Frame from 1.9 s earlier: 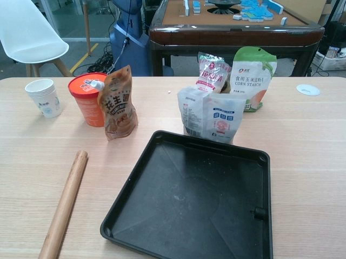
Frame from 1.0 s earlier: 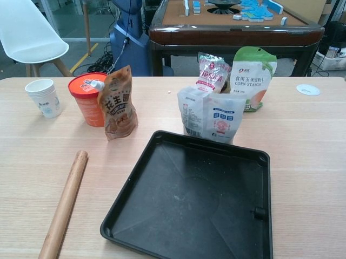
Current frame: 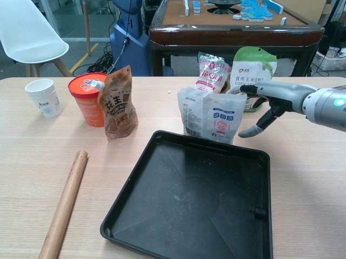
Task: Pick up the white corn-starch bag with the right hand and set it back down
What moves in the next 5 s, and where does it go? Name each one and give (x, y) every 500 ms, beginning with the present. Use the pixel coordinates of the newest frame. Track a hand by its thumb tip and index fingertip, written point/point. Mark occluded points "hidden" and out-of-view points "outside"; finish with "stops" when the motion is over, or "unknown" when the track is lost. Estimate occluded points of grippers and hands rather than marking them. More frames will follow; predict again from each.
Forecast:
white plastic bag with blue print: (211, 115) (211, 115) (211, 114) (209, 109) (208, 103) (218, 93) (231, 91) (243, 101) (242, 114) (238, 119) (233, 116)
five-fingered robot hand: (239, 135)/(226, 93) (220, 138)/(211, 98) (214, 133)/(208, 101) (212, 126)/(207, 101) (213, 117)/(210, 99) (232, 106)/(222, 85) (252, 99)/(236, 79) (264, 100)/(244, 89) (259, 103)/(240, 101) (251, 105)/(233, 108) (246, 103)/(227, 107)

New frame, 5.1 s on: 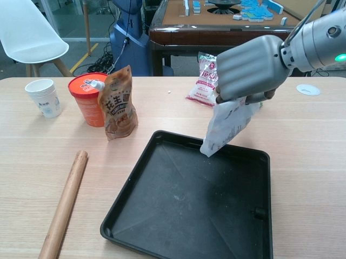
white plastic bag with blue print: (232, 115) (237, 112) (230, 108) (233, 101) (240, 89) (247, 87) (237, 100) (236, 113) (242, 119) (247, 122) (246, 128)
five-fingered robot hand: (245, 102)/(227, 106) (250, 100)/(232, 104) (245, 101)/(227, 96) (251, 106)/(235, 90) (251, 104)/(247, 81) (251, 103)/(254, 80) (242, 114)/(242, 92) (239, 130)/(241, 99) (245, 136)/(247, 103) (250, 138)/(246, 101) (271, 139)/(257, 89)

